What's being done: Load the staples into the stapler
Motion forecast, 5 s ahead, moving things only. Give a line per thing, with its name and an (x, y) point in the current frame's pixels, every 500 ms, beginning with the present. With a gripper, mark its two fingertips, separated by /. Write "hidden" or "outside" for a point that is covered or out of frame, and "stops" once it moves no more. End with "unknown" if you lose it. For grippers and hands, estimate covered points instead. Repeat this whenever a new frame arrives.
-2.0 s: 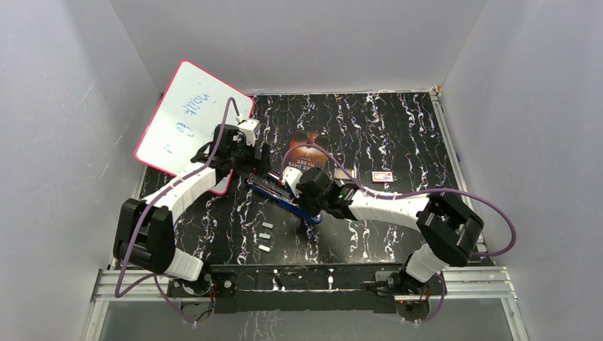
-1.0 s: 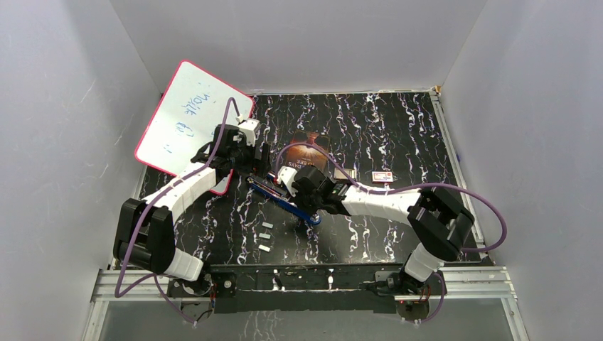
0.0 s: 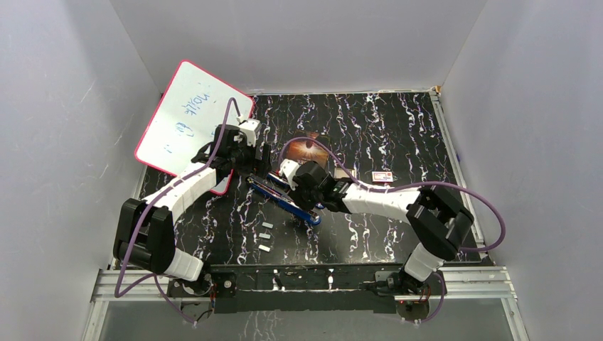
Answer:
robot's right gripper: (295, 203)/(298, 199) (294, 202)/(297, 198) (293, 203)/(296, 198) (300, 207)/(304, 202) (302, 206)/(306, 201) (293, 202)/(297, 196) (295, 203)/(298, 198) (302, 207)/(305, 202) (305, 205)/(309, 199) (282, 221)/(285, 214) (278, 232)/(281, 224)

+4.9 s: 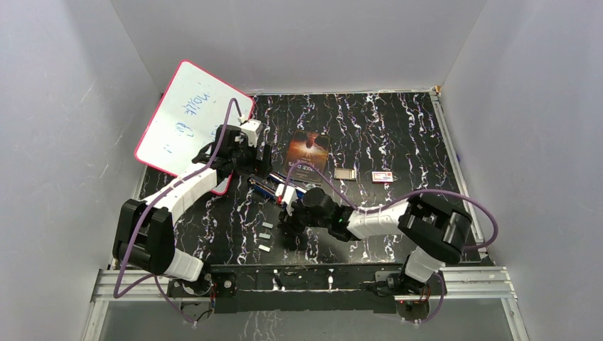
silver staple strip: (267, 225) (267, 225) (267, 225) (267, 225) (267, 225) (267, 225) (274, 207) (288, 195) (299, 200) stops
robot's right gripper: (277, 225)/(280, 218) (277, 232)/(279, 224) (275, 232)/(277, 223) (271, 230)/(273, 221) (268, 229)/(270, 220) (268, 226)/(269, 224) (265, 205)/(265, 203) (301, 195)/(302, 194) (300, 202)/(301, 201) stops

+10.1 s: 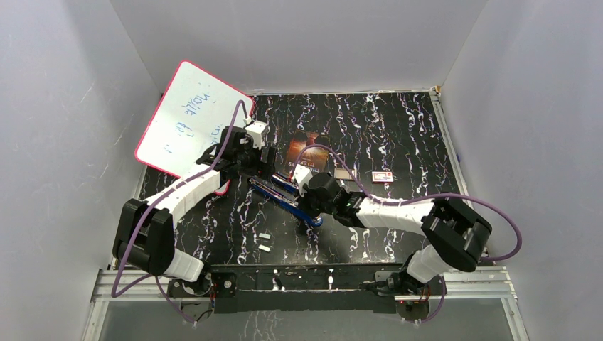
robot's right gripper: (299, 205)/(300, 204) (300, 206)/(301, 205) (300, 207)/(302, 205) (301, 207)/(302, 206) (301, 208)/(303, 206) (303, 212)/(306, 208) (298, 202)/(302, 197) (297, 194)/(301, 190) (296, 201)/(300, 197) (295, 203)/(299, 200) (300, 205)/(304, 201)

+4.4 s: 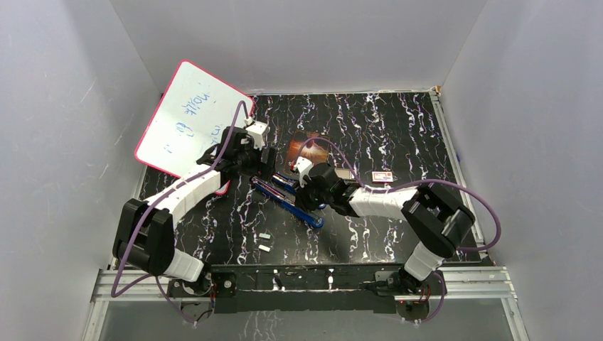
silver staple strip: (265, 235) (265, 235) (265, 235) (265, 235) (265, 235) (265, 235) (265, 235) (265, 235) (265, 235) (264, 235) (273, 217)
robot's right gripper: (295, 203)/(299, 200) (302, 205)/(306, 201) (287, 213)/(290, 206) (275, 237)/(277, 229) (272, 244)/(274, 234) (270, 241)/(272, 230) (268, 240)/(269, 229) (266, 240)/(268, 230) (266, 238)/(266, 233) (265, 236)/(265, 233) (270, 209)/(271, 206)

